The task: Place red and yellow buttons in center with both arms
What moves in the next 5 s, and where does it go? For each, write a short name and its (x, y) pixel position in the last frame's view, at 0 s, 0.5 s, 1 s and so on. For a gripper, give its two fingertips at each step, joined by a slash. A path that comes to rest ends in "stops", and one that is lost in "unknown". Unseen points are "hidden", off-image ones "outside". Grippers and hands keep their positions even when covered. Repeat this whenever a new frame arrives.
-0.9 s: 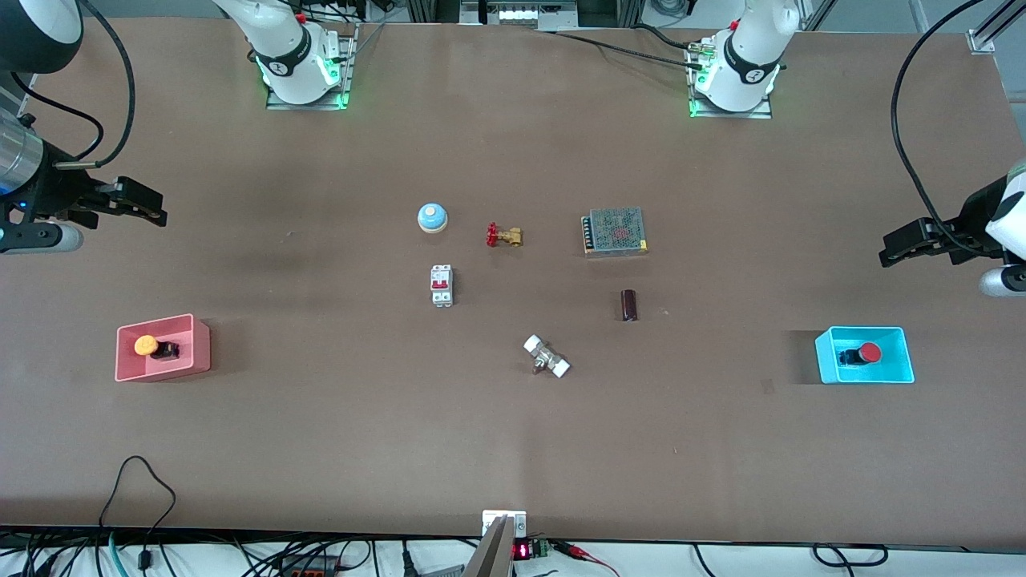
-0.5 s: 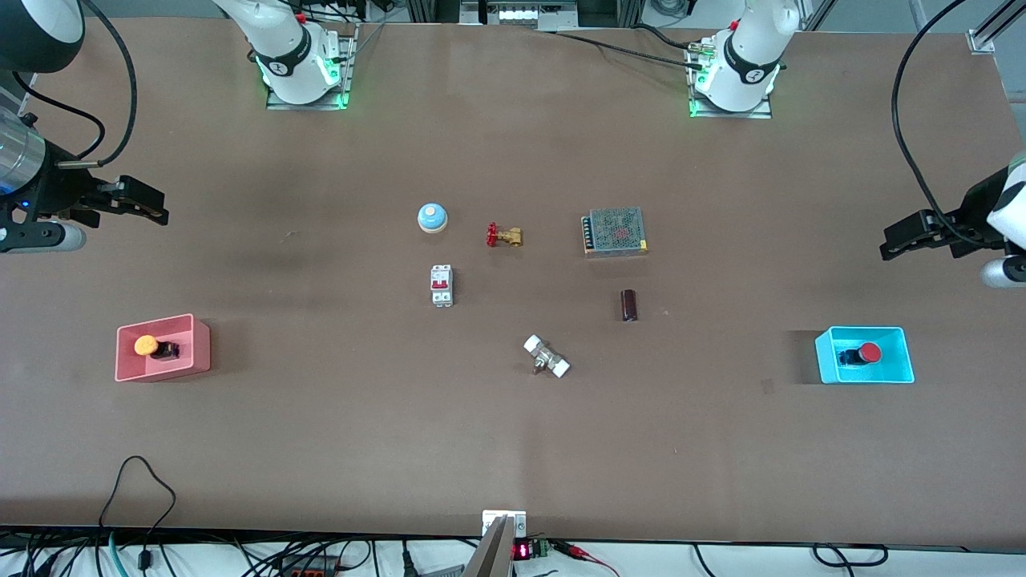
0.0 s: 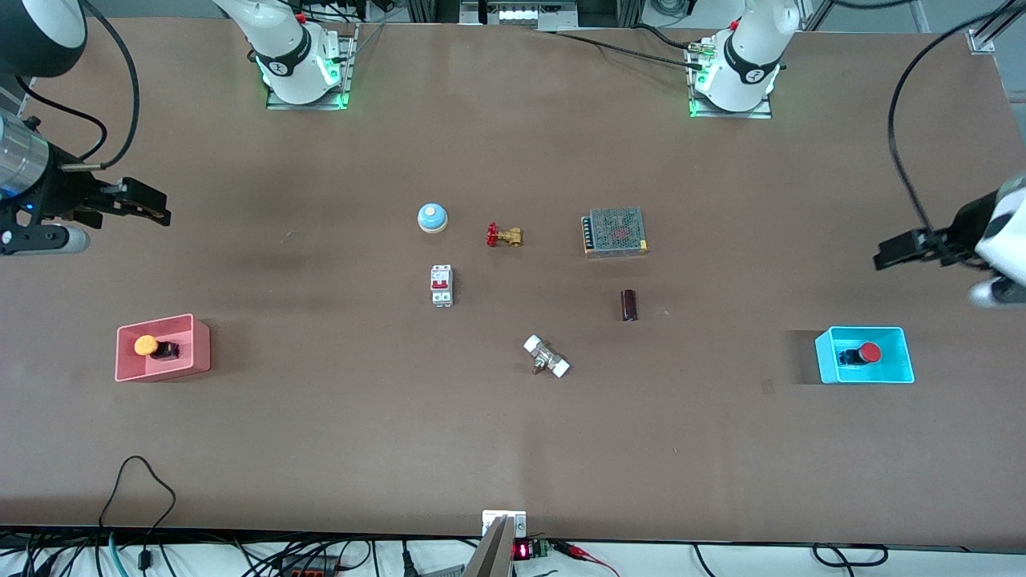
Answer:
yellow push button: (156, 348) (156, 348) (156, 348) (156, 348) (156, 348) (156, 348) (156, 348) (156, 348) (156, 348) (156, 348) (152, 312)
red push button: (861, 354) (861, 354) (861, 354) (861, 354) (861, 354) (861, 354) (861, 354) (852, 342) (837, 321) (822, 301) (770, 290)
robot's left gripper: (877, 265)/(937, 262) (840, 314)/(894, 311) (860, 338)/(906, 332) (848, 350)/(891, 347) (844, 353)/(888, 352) (840, 352)/(882, 353) (845, 354)/(869, 355) (847, 353)/(866, 355) (874, 355)/(895, 357) (833, 303)/(854, 304) (748, 287)/(767, 288)
robot's right gripper: (103, 223)/(165, 220) (129, 263)/(185, 259) (105, 324)/(159, 315) (107, 361)/(157, 345) (119, 366)/(167, 351) (131, 364)/(176, 348) (132, 361)/(175, 344) (144, 358)/(171, 347) (148, 357)/(169, 349) (150, 357)/(168, 350) (124, 325)/(144, 318)

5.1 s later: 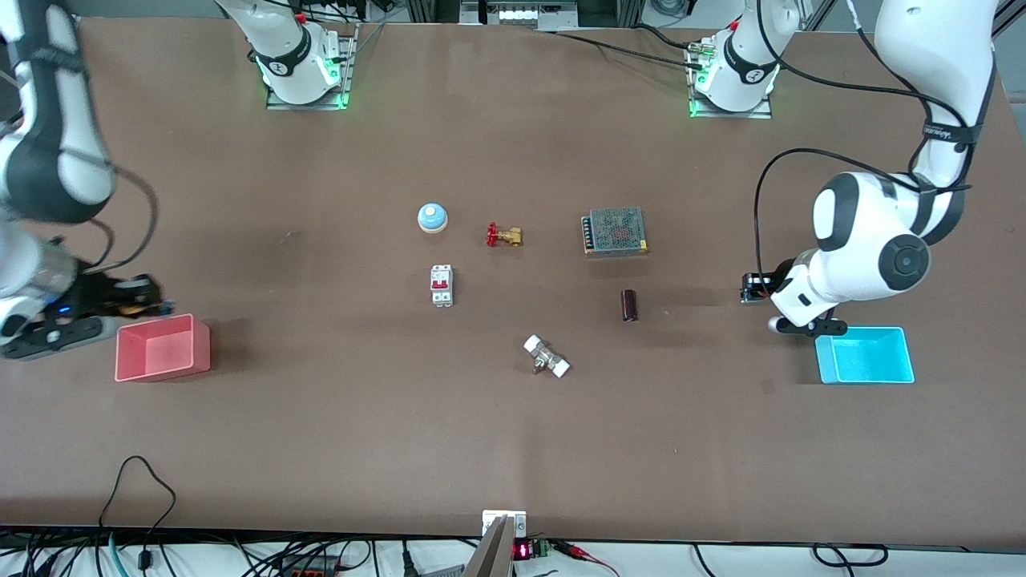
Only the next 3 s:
yellow push button: (151, 303) (313, 298) (363, 301) (380, 303) stops
red push button: (757, 288) (737, 287) stops
robot's left gripper: (744, 287)/(763, 288) (725, 287)/(743, 288) (718, 286)/(741, 287) (737, 298)/(782, 302) (807, 314)/(858, 314) (851, 282)/(909, 279) (861, 276)/(921, 273)
robot's right gripper: (138, 315)/(159, 309) (304, 310)/(323, 308) (352, 313)/(369, 312) (372, 311)/(389, 310) (362, 314)/(393, 312) (318, 329)/(364, 329) (140, 286)/(196, 291)

